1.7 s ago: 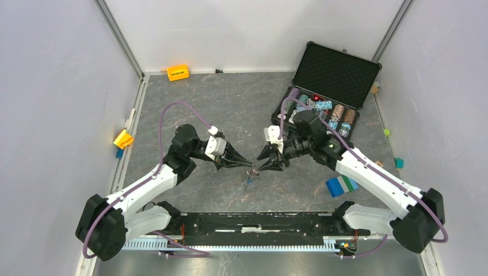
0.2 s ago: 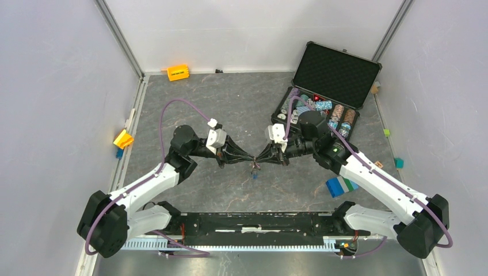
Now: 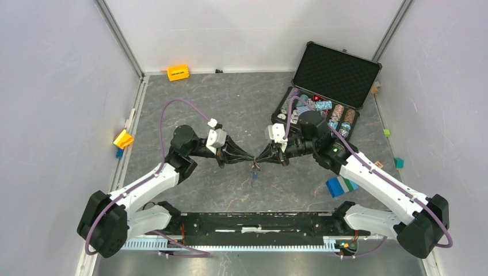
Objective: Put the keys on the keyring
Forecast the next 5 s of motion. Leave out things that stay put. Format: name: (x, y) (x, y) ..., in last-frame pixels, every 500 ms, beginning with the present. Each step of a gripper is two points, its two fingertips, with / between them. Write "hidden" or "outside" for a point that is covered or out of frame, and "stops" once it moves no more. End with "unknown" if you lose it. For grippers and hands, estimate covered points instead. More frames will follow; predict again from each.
robot's left gripper: (254, 158)/(254, 158) (254, 150)/(253, 158) (251, 148)/(251, 158) (254, 150)/(254, 155) (255, 153)/(255, 157) (255, 153)/(255, 155) (255, 154)/(255, 154) (253, 157)/(253, 157) stops
robot's right gripper: (255, 160)/(255, 160) (258, 157)/(258, 157) (257, 155)/(257, 155) (256, 154)/(256, 154) (256, 153)/(256, 153) (256, 154)/(256, 154) (256, 154)/(256, 154) (260, 155)/(261, 147) (257, 162)/(256, 155) (255, 163)/(254, 159) (255, 164)/(255, 162)

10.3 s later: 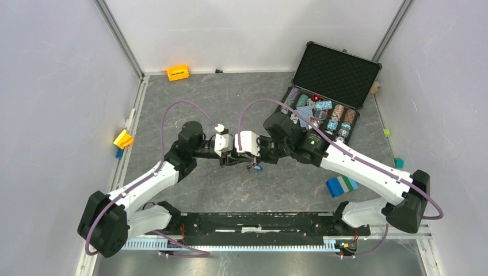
large flat metal keyring: (254, 159) (254, 160) (254, 161) (252, 168) (251, 170) (250, 171) (251, 169) (253, 167) (251, 169) stops

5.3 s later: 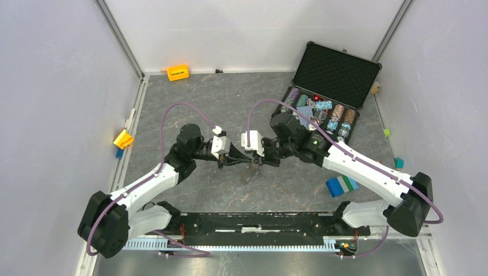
key with blue tag: (254, 167) (255, 169) (256, 172) (258, 176) (257, 175) (258, 178) (258, 177) (259, 176) (258, 175) (257, 174) (254, 174)

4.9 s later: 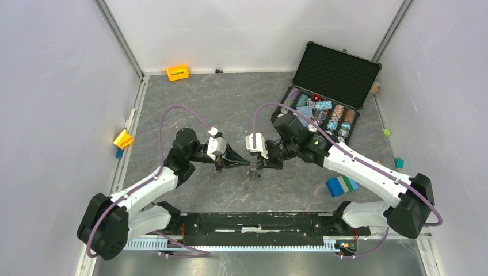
large flat metal keyring: (251, 171) (252, 169) (251, 165) (253, 154) (250, 147) (233, 139) (225, 139) (217, 141) (230, 156) (243, 162) (249, 163)
key with blue tag: (254, 174) (253, 175) (252, 173) (251, 166) (246, 152) (230, 149) (216, 151) (218, 155) (218, 168) (224, 170) (229, 170)
key with black tag: (256, 175) (255, 175) (254, 172) (252, 161) hidden (234, 150) hidden (223, 150) (226, 149) hidden hidden
robot's left gripper: (250, 163)/(250, 163) (249, 165)/(249, 165) (250, 162)/(250, 162) (249, 152)/(248, 165) (234, 140)/(238, 157) (203, 123)/(216, 137) (180, 114)/(197, 124) (169, 106)/(188, 112) (175, 105)/(193, 114) (182, 107)/(198, 118) (183, 107)/(199, 118)
robot's right gripper: (256, 167)/(256, 167) (255, 164)/(255, 164) (254, 161)/(254, 161) (255, 144)/(255, 144) (250, 129)/(250, 129) (225, 115)/(225, 115) (229, 114)/(229, 114) (219, 114)/(219, 114) (258, 140)/(258, 140) (274, 150)/(274, 150) (280, 157)/(280, 157)

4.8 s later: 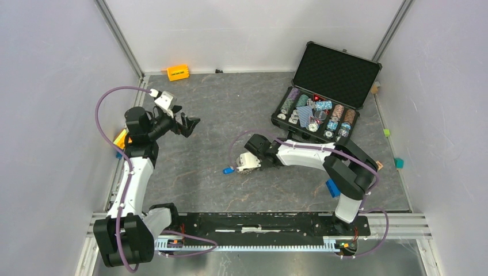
robot's left gripper: (183, 107)/(199, 118) (184, 107)/(200, 119) (184, 107)/(200, 119) (178, 106)/(196, 114) (171, 106)/(191, 111) (169, 113)/(190, 119) (170, 120)/(191, 125) stops
robot's right gripper: (279, 155)/(279, 155) (283, 161)/(282, 156) (288, 168)/(286, 155) (290, 152)/(293, 135) (297, 130)/(314, 113) (307, 126)/(329, 115) stops

